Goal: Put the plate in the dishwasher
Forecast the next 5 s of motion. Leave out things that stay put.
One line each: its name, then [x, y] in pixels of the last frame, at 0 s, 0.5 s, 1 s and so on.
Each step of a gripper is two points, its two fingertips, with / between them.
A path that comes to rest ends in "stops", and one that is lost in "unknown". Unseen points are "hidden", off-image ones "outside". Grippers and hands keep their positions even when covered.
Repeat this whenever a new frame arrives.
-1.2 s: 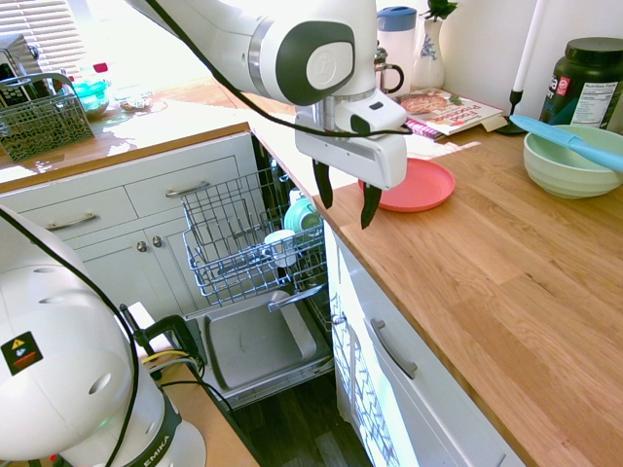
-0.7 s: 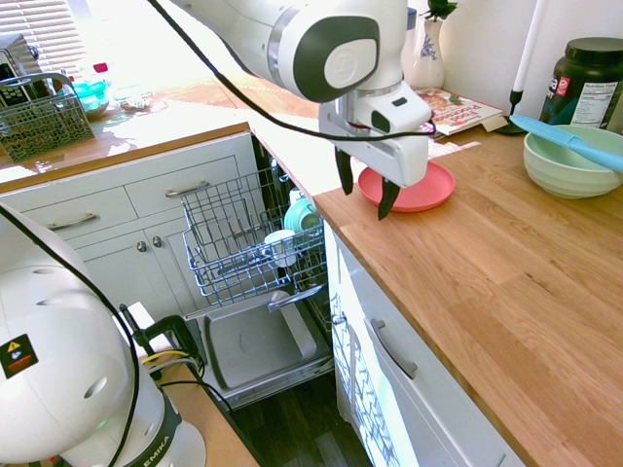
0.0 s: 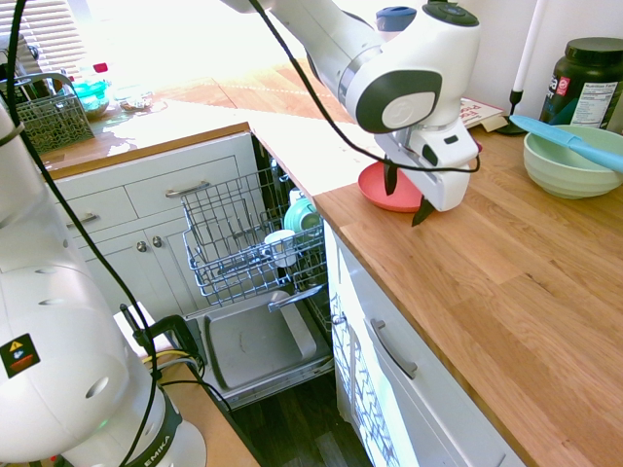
red plastic plate: [407, 185] [406, 184] [404, 183] [401, 179] [398, 176] [395, 132] [366, 80] [277, 51] [242, 130] [235, 173] [231, 192]
robot gripper with black fingers: [388, 195]/[413, 226] [398, 188]/[419, 219] [407, 182]/[426, 212] [412, 190]/[422, 208] [413, 194]/[416, 204] [422, 135]/[425, 144] [398, 65]/[403, 72] [295, 22]/[300, 24] [248, 98]/[253, 98] [231, 143]/[237, 141] [224, 163]/[230, 162]

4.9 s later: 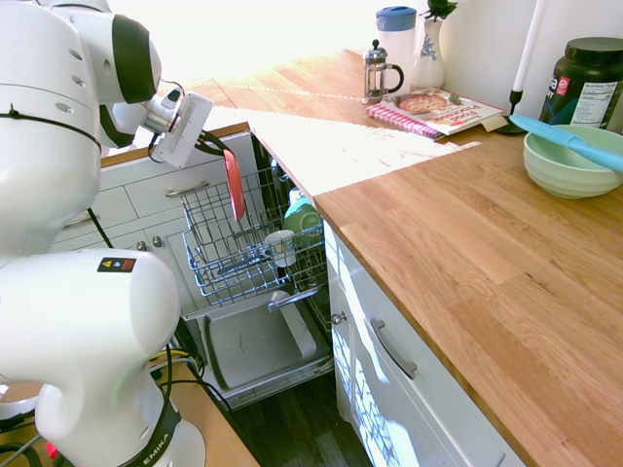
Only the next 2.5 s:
red plastic plate: [234, 185] [224, 210] [228, 210] [229, 206] [231, 205] [224, 221]
robot gripper with black fingers: [228, 156]/[234, 155] [214, 183]/[221, 182] [222, 182]/[230, 180] [220, 177]/[236, 170] [225, 169]/[244, 152] [230, 158]/[250, 136]

